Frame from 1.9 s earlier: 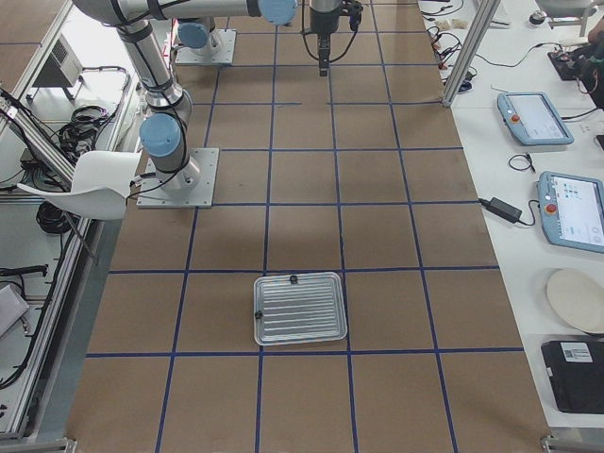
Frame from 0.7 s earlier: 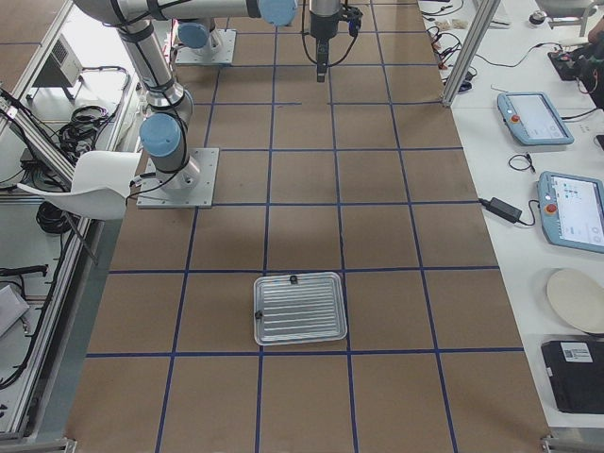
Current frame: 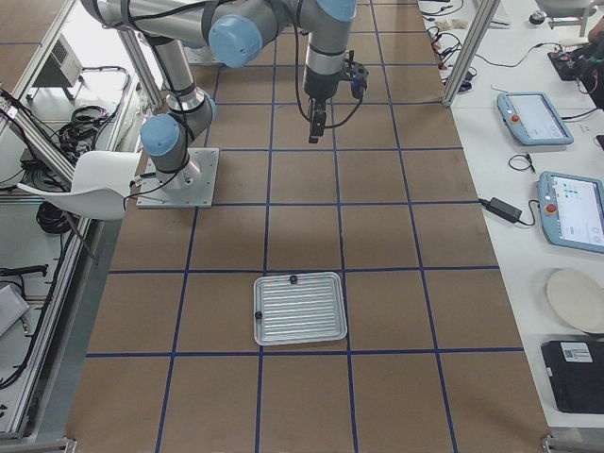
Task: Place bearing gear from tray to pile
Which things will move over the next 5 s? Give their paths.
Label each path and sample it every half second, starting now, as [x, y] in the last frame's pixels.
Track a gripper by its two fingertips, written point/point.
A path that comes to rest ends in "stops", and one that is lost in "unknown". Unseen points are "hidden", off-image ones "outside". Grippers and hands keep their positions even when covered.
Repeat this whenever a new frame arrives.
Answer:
small black bearing gear: [259, 314] [259, 314] [259, 314] hidden hidden hidden hidden hidden hidden [328, 163] [327, 138]
robot's right gripper: [313, 117]/[314, 141] [288, 196]/[287, 228] [276, 273]/[280, 305] [263, 299]/[268, 328] [261, 303]/[265, 330] [261, 310]/[263, 325] [260, 312]/[262, 323] [260, 314]/[261, 321] [273, 288]/[274, 296] [316, 198]/[316, 204] [333, 121]/[332, 126]

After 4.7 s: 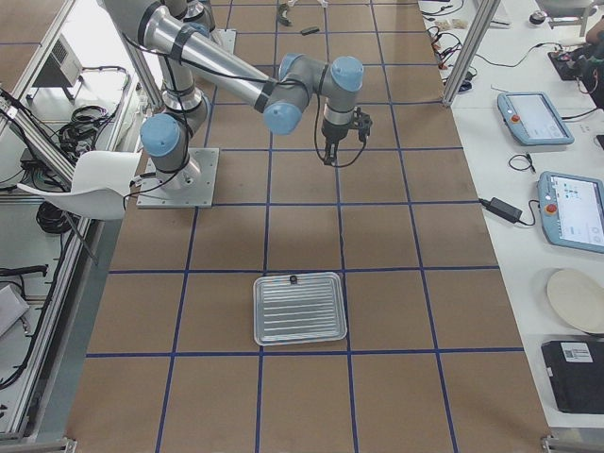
small black bearing gear: [328, 163] [327, 120] [326, 93] [326, 99] [326, 104] [327, 108] [327, 108] [327, 108] [328, 95] [330, 79] [332, 63]
robot's left gripper: outside outside outside outside outside outside/[326, 11] [328, 54]/[333, 67] [327, 89]/[334, 103] [324, 102]/[330, 114] [327, 105]/[328, 109] [330, 73]/[331, 77]
robot's right gripper: [327, 161]/[327, 166] [331, 101]/[329, 105] [326, 86]/[325, 91] [326, 83]/[324, 92] [340, 92]/[337, 110] [346, 148]/[347, 169] [314, 213]/[327, 238] [278, 264]/[304, 281] [282, 275]/[310, 281] [286, 278]/[312, 282] [288, 279]/[312, 282]

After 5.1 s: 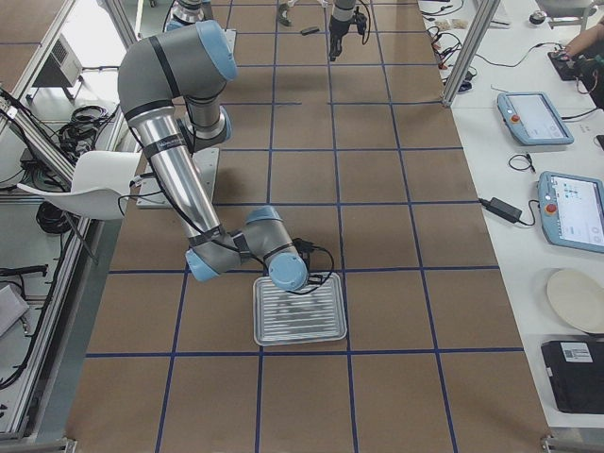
small black bearing gear: [332, 59] [323, 30] [316, 12] [314, 17] [313, 20] [313, 20] [313, 20] [313, 20] hidden hidden hidden
robot's left gripper: [331, 58]/[332, 62] [321, 18]/[321, 21] [311, 14]/[311, 17] [313, 20]/[312, 23] [325, 3]/[324, 13] outside/[331, 8] [336, 7]/[335, 17] [336, 20]/[337, 31] [333, 25]/[335, 35] [333, 25]/[335, 35] [333, 33]/[337, 44]
robot's right gripper: [288, 279]/[312, 282] [290, 278]/[309, 281] [291, 278]/[307, 280] [295, 279]/[302, 280] [294, 268]/[302, 270] [312, 210]/[318, 214] [331, 136]/[335, 141] [334, 95]/[335, 100] [333, 80]/[334, 85] [336, 81]/[337, 91] [343, 69]/[346, 86]

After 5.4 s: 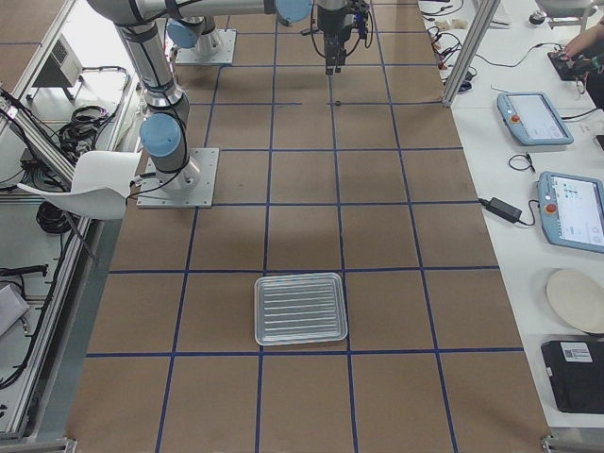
robot's left gripper: [333, 59]/[337, 71] [332, 92]/[336, 105] [336, 97]/[339, 110] [337, 103]/[338, 108] [340, 94]/[341, 97] [341, 52]/[341, 55] [331, 21]/[331, 24] [326, 10]/[325, 12] [321, 14]/[320, 16] [318, 16]/[317, 18] [318, 15]/[316, 18]
robot's right gripper: [329, 57]/[330, 75] [318, 52]/[318, 70] stops

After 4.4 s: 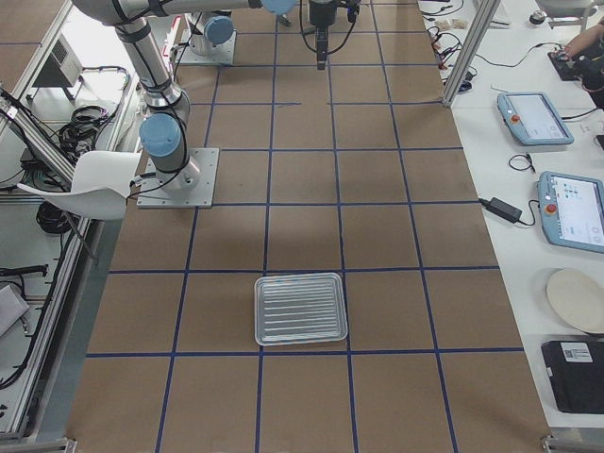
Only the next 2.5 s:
robot's left gripper: [318, 16]/[317, 18] [317, 16]/[315, 19] [322, 5]/[318, 12] outside/[324, 8] outside outside
robot's right gripper: [321, 51]/[321, 69] [321, 51]/[321, 69] [329, 49]/[329, 67] [337, 49]/[338, 67] [328, 51]/[330, 69] [332, 49]/[336, 67]

